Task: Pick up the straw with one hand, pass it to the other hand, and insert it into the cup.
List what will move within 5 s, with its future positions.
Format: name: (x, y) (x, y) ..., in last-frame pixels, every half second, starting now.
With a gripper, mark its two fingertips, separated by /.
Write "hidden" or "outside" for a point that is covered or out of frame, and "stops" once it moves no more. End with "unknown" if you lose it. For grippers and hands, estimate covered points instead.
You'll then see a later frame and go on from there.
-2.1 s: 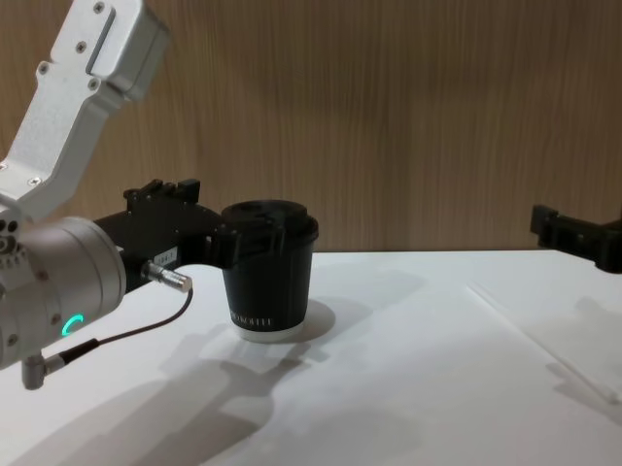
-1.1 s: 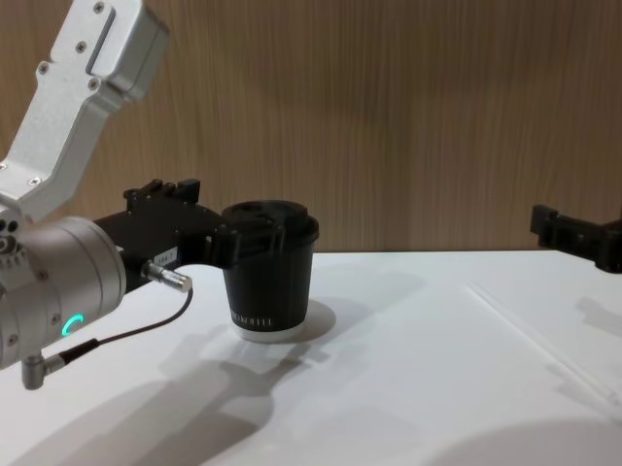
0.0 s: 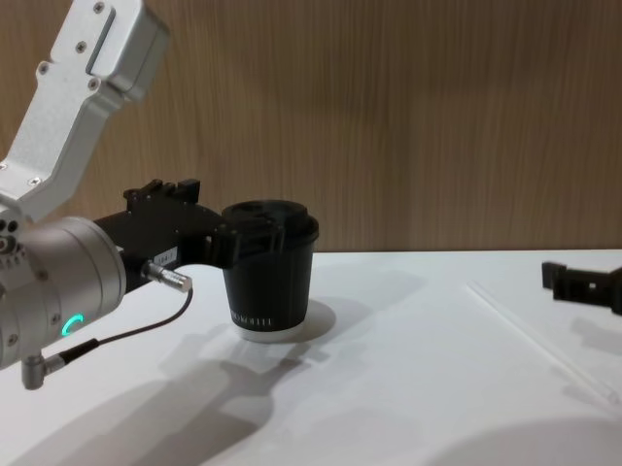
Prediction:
white straw: (542, 342) (542, 342) (542, 342) (542, 342) (542, 342) (542, 342) (533, 337) (530, 287) (529, 197) (532, 75) (529, 12)
left gripper: (279, 235)/(193, 190) (279, 235)/(193, 190) (279, 235)/(193, 190) (279, 235)/(193, 190) (279, 235)/(193, 190) (279, 235)/(193, 190) (279, 235)/(193, 190) (279, 235)/(193, 190) (284, 224)/(198, 184) (304, 180)/(218, 159) (335, 102)/(254, 103)
right gripper: (547, 276)/(620, 265) (542, 311)/(620, 293) (546, 335)/(620, 317) (545, 354)/(620, 335) (550, 364)/(615, 346) (563, 365)/(597, 355) (574, 366)/(587, 360) (577, 322)/(586, 317) (577, 238)/(586, 233) (568, 111)/(576, 106) (541, 25)/(549, 19)

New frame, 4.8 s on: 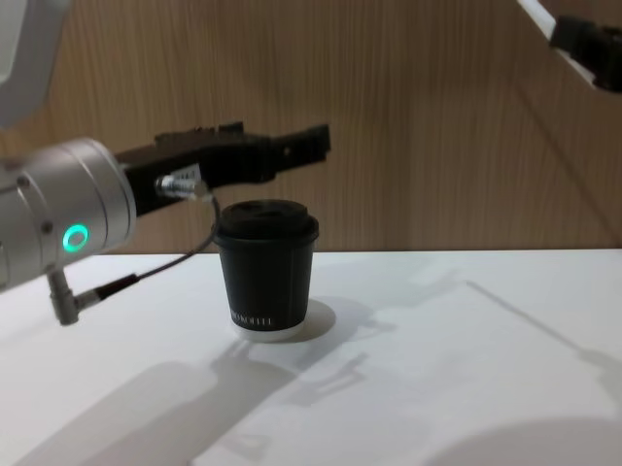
white straw: (535, 12) (520, 12) (496, 12) (484, 12) (482, 12) (482, 12) (481, 12) (480, 12) (475, 12) (453, 14) (416, 19)
left gripper: (325, 139)/(238, 133) (350, 46)/(278, 57) (365, 0)/(304, 15) (387, 0)/(338, 38) (412, 0)/(381, 12) (420, 0)/(400, 0) (420, 0)/(406, 0) (418, 0)/(408, 0) (414, 0)/(408, 0) (402, 0)/(396, 0) (375, 0)/(368, 0)
right gripper: (555, 34)/(564, 28) (519, 12)/(528, 6) (499, 17)/(508, 11) (492, 21)/(501, 15) (489, 22)/(498, 15) (489, 22)/(498, 16) (489, 22)/(498, 16) (489, 22)/(498, 16) (487, 22)/(499, 15) (472, 20)/(507, 14) (455, 19)/(516, 13)

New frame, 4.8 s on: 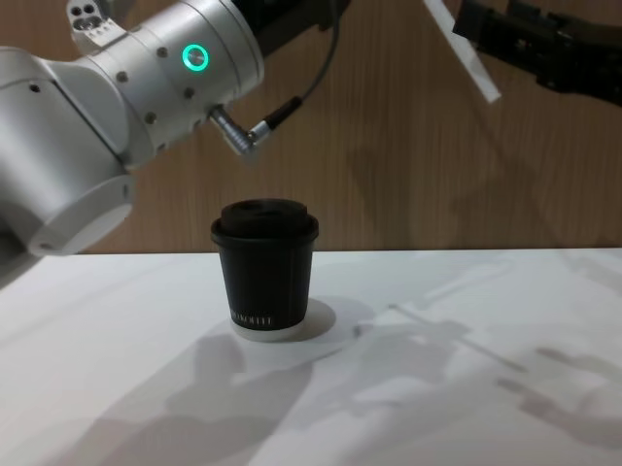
white straw: (441, 16) (378, 23) (313, 27) (260, 30) (236, 37) (224, 57) (227, 75) (235, 88) (243, 106) (257, 142) (265, 194)
left gripper: (392, 0)/(386, 0) (349, 0)/(342, 0) (299, 0)/(290, 0) (256, 0)/(245, 0) (237, 0)/(226, 0) (231, 15)/(220, 17) (235, 33)/(221, 35) (243, 50)/(228, 51) (252, 70)/(237, 71) (267, 95)/(247, 95) (283, 103)/(245, 104)

